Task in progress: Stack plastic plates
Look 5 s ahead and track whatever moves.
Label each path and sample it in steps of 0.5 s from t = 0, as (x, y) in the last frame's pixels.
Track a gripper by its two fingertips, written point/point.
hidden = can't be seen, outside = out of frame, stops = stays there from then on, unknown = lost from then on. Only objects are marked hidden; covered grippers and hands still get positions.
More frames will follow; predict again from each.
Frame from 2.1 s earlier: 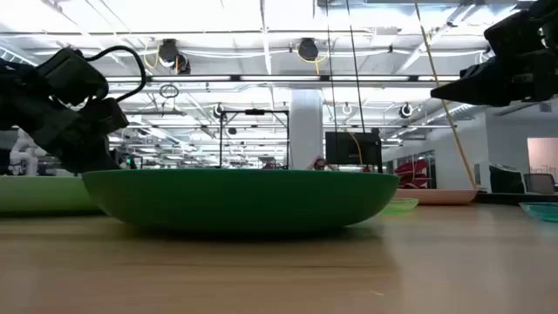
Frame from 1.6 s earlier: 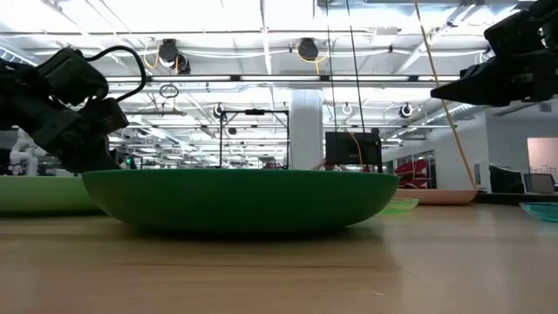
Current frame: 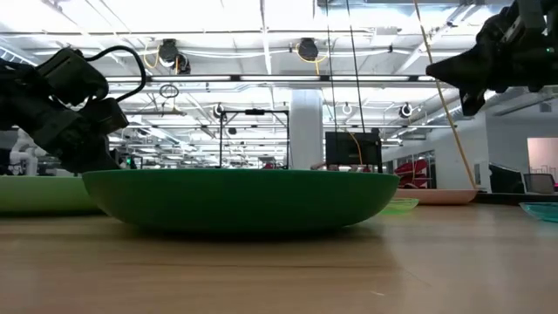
robot's left gripper: (135, 186)/(132, 184) (180, 106)/(177, 100) outside outside outside outside outside outside outside stops
robot's right gripper: (425, 72)/(425, 73) (405, 64)/(405, 64) (364, 54)/(364, 54) (311, 53)/(311, 53) (294, 91)/(294, 91) (378, 122)/(378, 122) (363, 118)/(363, 118) (300, 124)/(301, 125) (360, 142)/(361, 142) (322, 136)/(322, 136) (339, 135)/(363, 141)

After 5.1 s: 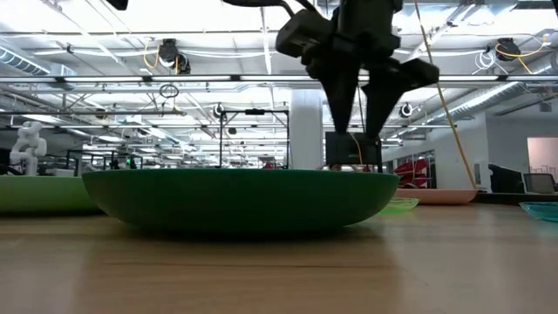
dark green plate: (241, 199) (241, 199) (241, 199) (241, 199) (230, 201) (233, 157) (191, 99) (136, 88) (102, 109) (93, 138) (105, 149)
robot's right gripper: (348, 136)/(375, 141) (367, 175)/(394, 177) (354, 203)/(380, 207) (356, 203)/(368, 204) (359, 201)/(361, 202) (344, 142)/(345, 143) (292, 110)/(292, 110) (229, 119)/(229, 119) (193, 134)/(193, 134) (192, 148)/(192, 148) (195, 151)/(197, 152)

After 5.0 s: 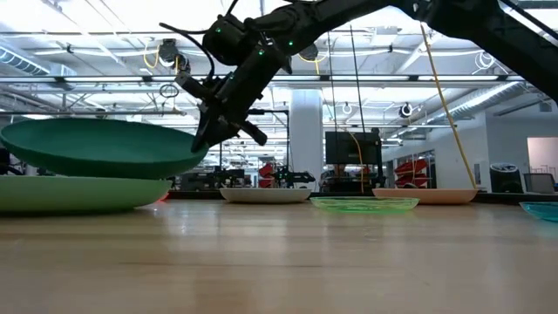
dark green plate: (105, 149) (86, 177) (64, 183) stops
robot's left gripper: outside outside outside (212, 8)/(210, 3) (244, 89)/(247, 87) (265, 111)/(268, 110) (267, 166)/(270, 168) (262, 176)/(264, 179) (270, 183)/(273, 187) (268, 198)/(272, 203) (270, 200)/(271, 201)
robot's right gripper: (195, 151)/(197, 152) (190, 141)/(202, 148) (253, 119)/(259, 123) (303, 83)/(304, 87) (339, 55)/(337, 57) (341, 52)/(337, 53) (368, 43)/(362, 47) (375, 49)/(369, 54) stops

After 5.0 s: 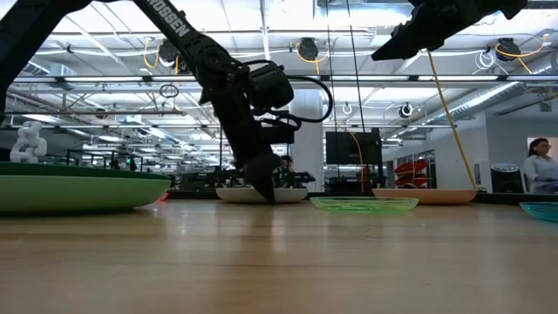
off-white plate: (262, 195) (261, 187) (256, 159) (226, 124) (196, 114) (145, 124) (99, 131) (79, 143) (68, 163) (66, 173) hidden
robot's left gripper: (270, 200)/(271, 201) (274, 184)/(274, 184) (261, 149)/(261, 149) (226, 105)/(225, 105) (189, 104)/(188, 104) (144, 112)/(143, 112) (93, 120)/(91, 120) (65, 137)/(63, 137) (60, 158)/(59, 159) (61, 158)/(50, 161) (94, 137)/(82, 138)
robot's right gripper: (377, 52)/(371, 57) (378, 53)/(371, 58) (379, 55)/(372, 60) (378, 58)/(372, 62) (378, 57)/(372, 62) (376, 54)/(370, 59) (375, 52)/(369, 57) (374, 52)/(368, 57) (374, 52)/(368, 57) (374, 52)/(368, 57) (369, 43)/(364, 49)

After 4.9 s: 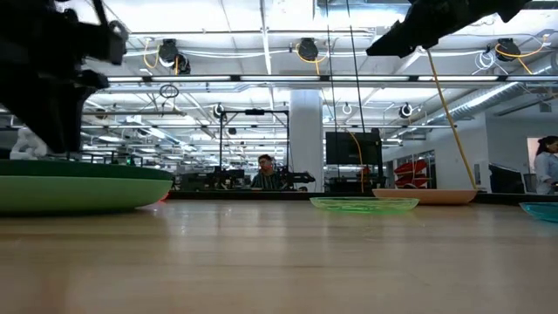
peach plate: (425, 196) (425, 196) (425, 196) (425, 196) (425, 196) (425, 196) (425, 196) (425, 196) (425, 196) (412, 189) (398, 182)
robot's left gripper: (76, 149)/(63, 151) (143, 70)/(136, 69) (138, 88)/(131, 89) (139, 89)/(132, 91) (151, 76)/(151, 81) (152, 80)/(153, 86) stops
robot's right gripper: (370, 46)/(365, 51) (352, 47)/(351, 54) (378, 125)/(382, 133) (390, 132)/(394, 140) (395, 107)/(401, 122) (382, 111)/(390, 120) (385, 156)/(393, 155) (375, 190)/(385, 188) (376, 201)/(385, 199) (381, 199)/(381, 198) (375, 181)/(375, 181)

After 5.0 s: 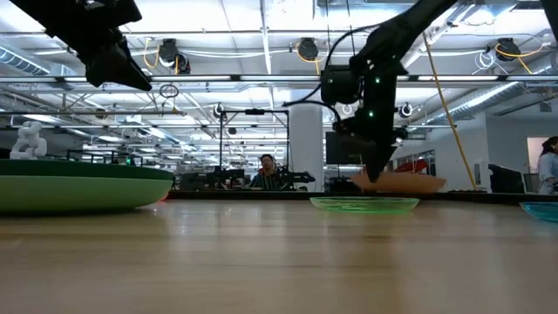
peach plate: (398, 182) (343, 161) (269, 124) (197, 114) (137, 116) (109, 112) (103, 123) (99, 140) (95, 156) (77, 170) (73, 173)
robot's left gripper: (150, 83)/(151, 89) (150, 83)/(152, 88) (146, 69)/(149, 74) (132, 53)/(137, 57) (131, 53)/(137, 57) (131, 53)/(137, 57) (132, 54)/(137, 58) (130, 56)/(135, 60) (130, 56)/(135, 60) (131, 59)/(136, 62) (134, 73)/(138, 72)
robot's right gripper: (375, 181)/(375, 181) (340, 162)/(340, 162) (273, 123)/(273, 123) (215, 118)/(215, 118) (171, 129)/(171, 128) (154, 127)/(153, 127) (153, 133)/(153, 133) (159, 150)/(158, 149) (156, 148)/(151, 142) (160, 147)/(153, 136) (235, 132)/(232, 128)

